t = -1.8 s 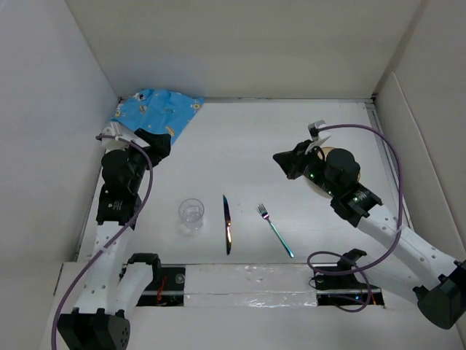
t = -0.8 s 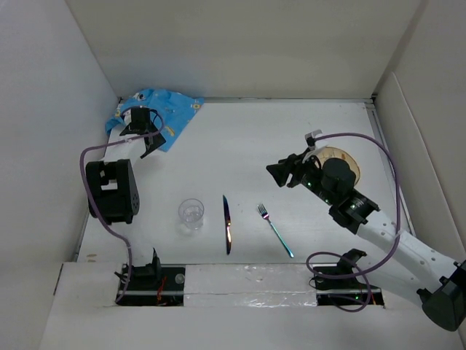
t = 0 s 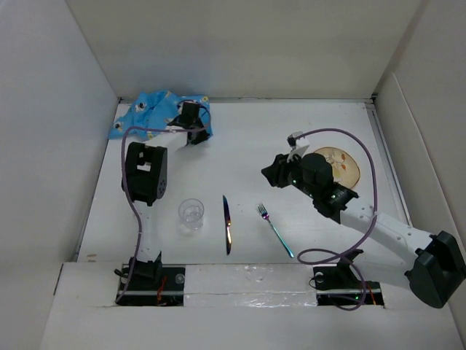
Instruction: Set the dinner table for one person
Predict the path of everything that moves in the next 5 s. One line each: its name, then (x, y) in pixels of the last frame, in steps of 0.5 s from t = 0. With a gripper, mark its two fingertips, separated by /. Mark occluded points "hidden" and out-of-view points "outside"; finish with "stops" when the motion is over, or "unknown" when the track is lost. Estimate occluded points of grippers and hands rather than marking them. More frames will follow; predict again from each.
blue patterned placemat: (160, 117) (217, 132) (218, 133) (218, 134) (218, 134) (217, 131) (229, 132) (236, 125) (228, 122) (228, 141) (234, 148)
robot's left gripper: (205, 138)/(207, 137) (242, 155)/(254, 151) (164, 145)/(174, 134) (176, 143)/(187, 132) (179, 134)/(185, 129) (179, 128)/(181, 127) (151, 85)/(152, 84) (166, 89)/(168, 88) (160, 102)/(162, 101) (176, 162)/(177, 161) (178, 166)/(179, 165)
robot's right gripper: (262, 169)/(268, 167) (271, 158)/(283, 158) (272, 145)/(282, 147) (267, 148)/(278, 151) (267, 144)/(276, 147) (269, 138)/(269, 138) (313, 84)/(313, 84) (296, 85)/(296, 85) (302, 93)/(302, 93) (293, 158)/(293, 158) (300, 177)/(300, 177)

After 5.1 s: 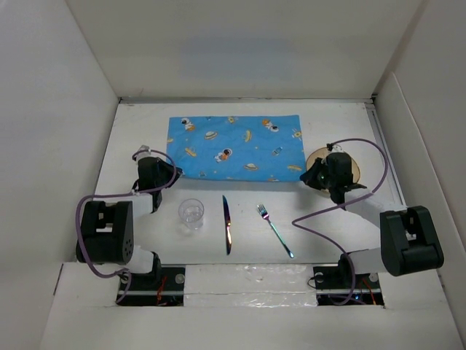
blue patterned placemat: (235, 149) (235, 157) stops
beige floral plate: (333, 170) (333, 170) (333, 170) (333, 170) (330, 168) (335, 158) (289, 140) (242, 145) (231, 154) (229, 159) (229, 159)
robot's left gripper: (178, 168)/(180, 167) (177, 178)/(180, 175) (168, 168)/(175, 163) (171, 152)/(176, 151) (175, 158)/(182, 158) (169, 159)/(176, 159) (176, 161)/(183, 160) (154, 171)/(165, 168) (152, 171)/(163, 169) (152, 171)/(164, 169) (156, 170)/(158, 170)
robot's right gripper: (301, 176)/(301, 176) (302, 180)/(302, 180) (302, 171)/(313, 176) (358, 168)/(366, 179) (348, 174)/(353, 183) (353, 177)/(353, 177) (322, 132)/(322, 132) (257, 145)/(257, 145) (249, 144)/(249, 144) (245, 149)/(250, 151) (261, 140)/(261, 140)

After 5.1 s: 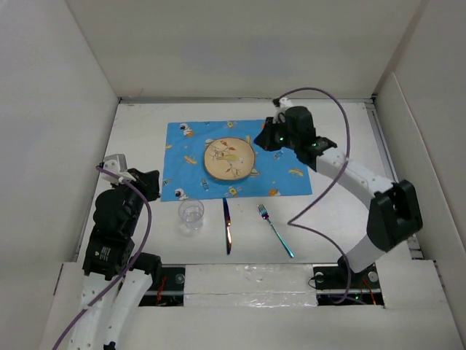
clear drinking glass: (191, 214) (192, 214) (196, 209) (245, 123) (282, 112) (287, 123) stops
iridescent fork: (275, 230) (275, 230) (275, 230) (275, 230) (275, 230) (275, 230) (275, 230) (275, 230) (275, 230) (275, 233) (224, 192)
robot's left gripper: (155, 170)/(157, 170) (145, 172)/(157, 169) (145, 172)/(157, 169) (144, 172)/(156, 169) (145, 172)/(157, 169) (146, 172)/(158, 169) (146, 172)/(158, 169) (152, 171)/(154, 171) (150, 172)/(155, 171) (150, 172)/(154, 171) (143, 173)/(151, 170)
robot's right gripper: (253, 142)/(253, 142) (197, 198)/(209, 188) (200, 200)/(200, 200) (263, 112)/(263, 112) (294, 108)/(294, 108) (298, 118)/(298, 118) (300, 112)/(305, 113) (263, 189)/(263, 189) (271, 228)/(280, 225) (273, 228)/(273, 228) (215, 183)/(215, 183)

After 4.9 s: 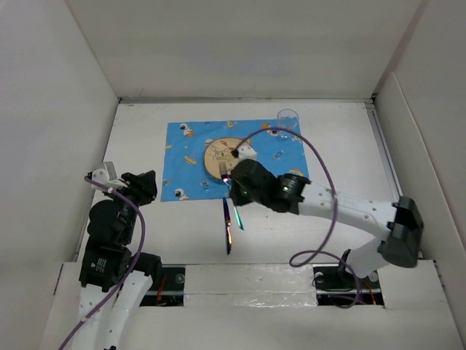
iridescent fork: (232, 195) (182, 170) (193, 164) stops
iridescent knife: (227, 224) (227, 224) (227, 224) (227, 224) (227, 224) (227, 224) (227, 224) (228, 225) (231, 230) (243, 206) (262, 168)
robot's right gripper: (232, 194)/(232, 194) (182, 165)/(182, 165) (193, 160)/(193, 160) (197, 162)/(197, 162) (198, 160)/(198, 160) (210, 220)/(219, 217) (225, 229)/(235, 226) (225, 227)/(229, 226) (231, 231)/(231, 231) (241, 213)/(242, 213) (267, 161)/(268, 161)

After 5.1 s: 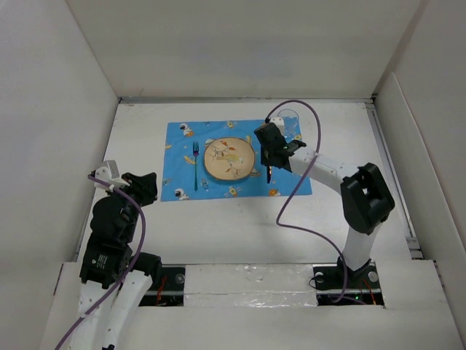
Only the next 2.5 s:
robot's left gripper: (150, 174)/(154, 172) (151, 174)/(155, 172) (152, 173)/(156, 172) (152, 174)/(156, 172) (147, 175)/(161, 170) (139, 170)/(157, 166)
robot's right gripper: (269, 159)/(269, 159) (267, 160)/(267, 160) (267, 158)/(267, 158) (268, 164)/(269, 164) (261, 145)/(276, 145) (323, 134)/(346, 136)

